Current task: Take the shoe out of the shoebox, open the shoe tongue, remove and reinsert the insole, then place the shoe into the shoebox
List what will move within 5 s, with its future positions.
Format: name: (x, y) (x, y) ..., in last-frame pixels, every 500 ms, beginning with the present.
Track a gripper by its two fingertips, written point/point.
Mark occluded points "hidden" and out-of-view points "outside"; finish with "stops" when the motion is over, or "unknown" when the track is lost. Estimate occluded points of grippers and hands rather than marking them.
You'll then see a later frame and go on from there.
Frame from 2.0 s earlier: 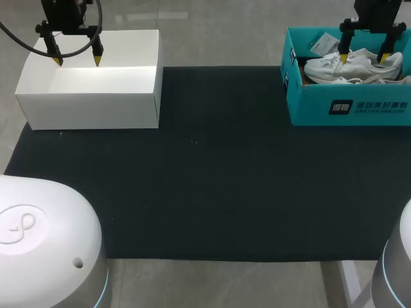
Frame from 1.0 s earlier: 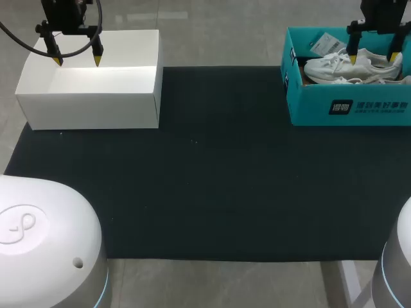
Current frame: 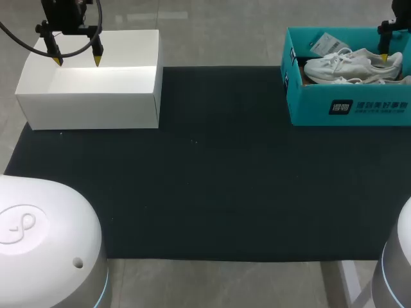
white sneaker: (367, 96) (367, 96) (367, 96) (367, 96) (367, 96) (367, 96) (370, 89) (375, 69) (379, 45) (378, 40) (377, 42)
robot's right gripper: (385, 62)/outside (390, 58)/outside (393, 73)/outside (392, 84)/outside (391, 92)/outside (403, 95)/outside (410, 92)/outside outside outside outside outside

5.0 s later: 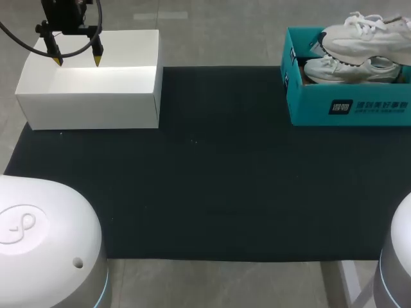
white sneaker: (377, 42) (349, 73) (320, 104) (288, 132) (254, 159) (240, 167) (238, 173) (241, 178) (242, 180) stops
robot's right gripper: outside outside (382, 90)/(386, 90) (340, 138)/(344, 138) (314, 153)/(318, 153) (298, 158)/(302, 158) (293, 167)/(297, 167) (297, 172)/(301, 172) (297, 176)/(301, 176) (293, 175)/(305, 175) (283, 149)/(319, 148)

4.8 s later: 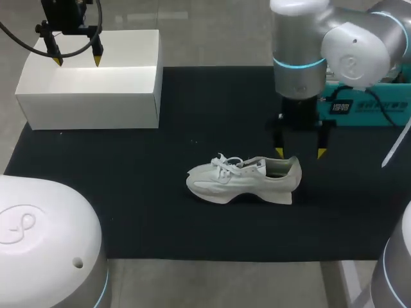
robot's right gripper: (285, 156)/(314, 157) (308, 151)/(343, 143) (328, 156)/(350, 142) (343, 161)/(346, 141) (353, 172)/(339, 146) (339, 159)/(330, 133) (328, 178)/(325, 151) (312, 188)/(310, 161) (300, 191)/(298, 164) (290, 194)/(287, 168) (284, 196)/(281, 170)

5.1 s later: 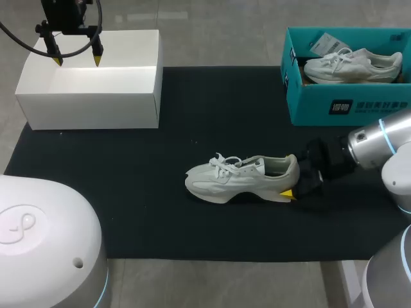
robot's left gripper: (63, 65)/(96, 65) (63, 65)/(96, 65) (63, 65)/(96, 65) (63, 65)/(96, 65) (80, 68)/(114, 65) (119, 80)/(152, 79) (130, 88)/(164, 90) (154, 99)/(188, 100) (191, 127)/(225, 130) (210, 145)/(244, 151) (230, 152)/(263, 159)

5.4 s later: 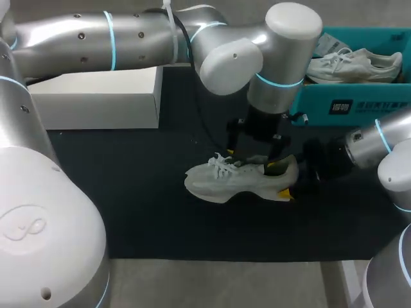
robot's left gripper: (235, 156)/(267, 163) (217, 157)/(249, 161) (235, 158)/(245, 159) (236, 152)/(236, 152) (209, 160)/(209, 160) (198, 174)/(198, 174) (199, 167)/(221, 163) (196, 140)/(224, 147) (203, 128)/(222, 147) (234, 132)/(239, 151) (240, 147)/(240, 147)

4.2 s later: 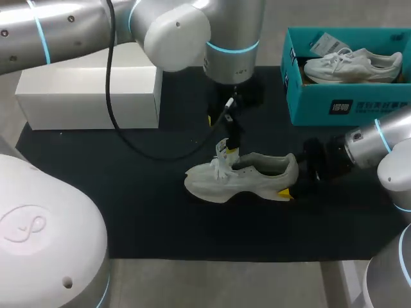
robot's left gripper: (214, 127)/(229, 150) (236, 140)/(239, 150) (243, 149)/(243, 149) (250, 147)/(250, 147) (264, 163)/(264, 163) (262, 171)/(262, 171) (251, 182)/(251, 182) (256, 182)/(256, 186) (257, 183)/(257, 191) (256, 178)/(257, 186) (256, 180)/(256, 181)

